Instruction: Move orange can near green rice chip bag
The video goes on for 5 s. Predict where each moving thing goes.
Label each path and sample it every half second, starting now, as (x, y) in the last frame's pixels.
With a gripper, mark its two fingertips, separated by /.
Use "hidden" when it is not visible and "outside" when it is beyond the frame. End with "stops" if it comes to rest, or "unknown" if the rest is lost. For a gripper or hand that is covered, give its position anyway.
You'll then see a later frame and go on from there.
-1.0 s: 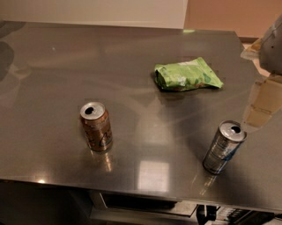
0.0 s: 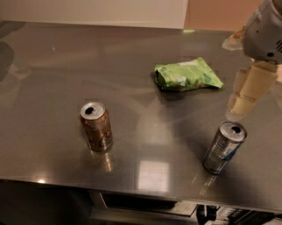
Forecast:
orange can: (97, 127) (97, 127) (97, 127) (97, 127) (97, 127) (97, 127) (97, 127) (99, 124) (107, 116) (135, 104) (163, 92)
robot gripper: (232, 117)/(224, 46) (202, 120)/(193, 48) (167, 129)/(158, 59) (134, 136)/(129, 69) (108, 144)/(106, 78) (99, 150)/(97, 85) (93, 150)/(92, 95) (94, 133)/(97, 109) (102, 123)/(105, 100) (129, 109)/(133, 90) (157, 96)/(161, 79)

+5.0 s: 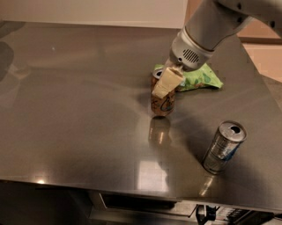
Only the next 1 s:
orange can: (163, 92) (180, 90) (192, 89)
robot gripper: (157, 96)/(161, 79) (174, 93)/(179, 76) (185, 91)/(190, 75)

